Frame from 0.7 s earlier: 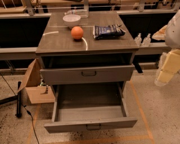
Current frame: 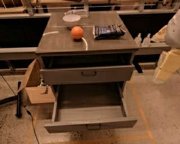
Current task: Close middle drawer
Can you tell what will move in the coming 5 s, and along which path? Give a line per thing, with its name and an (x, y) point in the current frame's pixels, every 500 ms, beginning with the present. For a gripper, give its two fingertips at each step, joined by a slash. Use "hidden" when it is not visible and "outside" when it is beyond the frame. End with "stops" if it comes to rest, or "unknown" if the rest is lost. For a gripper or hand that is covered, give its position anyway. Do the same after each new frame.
gripper: (156, 82)/(152, 40) (149, 81)/(146, 53) (142, 81)/(141, 66) (134, 85)/(134, 80) (124, 97)/(125, 93) (123, 100)/(124, 96) (119, 109)/(118, 105) (113, 117)/(113, 113) (110, 123)/(109, 119) (109, 128)/(109, 124) (112, 129)/(112, 125)

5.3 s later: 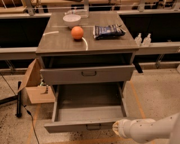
gray drawer with black handle: (91, 107) (91, 107) (91, 107) (90, 105) (90, 100) (90, 96) (89, 92) (89, 90) (89, 88) (89, 87) (89, 86)
gripper: (113, 130)/(113, 126) (112, 130)/(113, 126) (112, 130)/(112, 126) (111, 125)/(112, 121) (110, 117)/(110, 114) (106, 111)/(107, 108) (103, 106)/(103, 103) (103, 102)/(104, 99) (103, 99)/(104, 96) (103, 97)/(104, 94) (103, 96)/(104, 93)

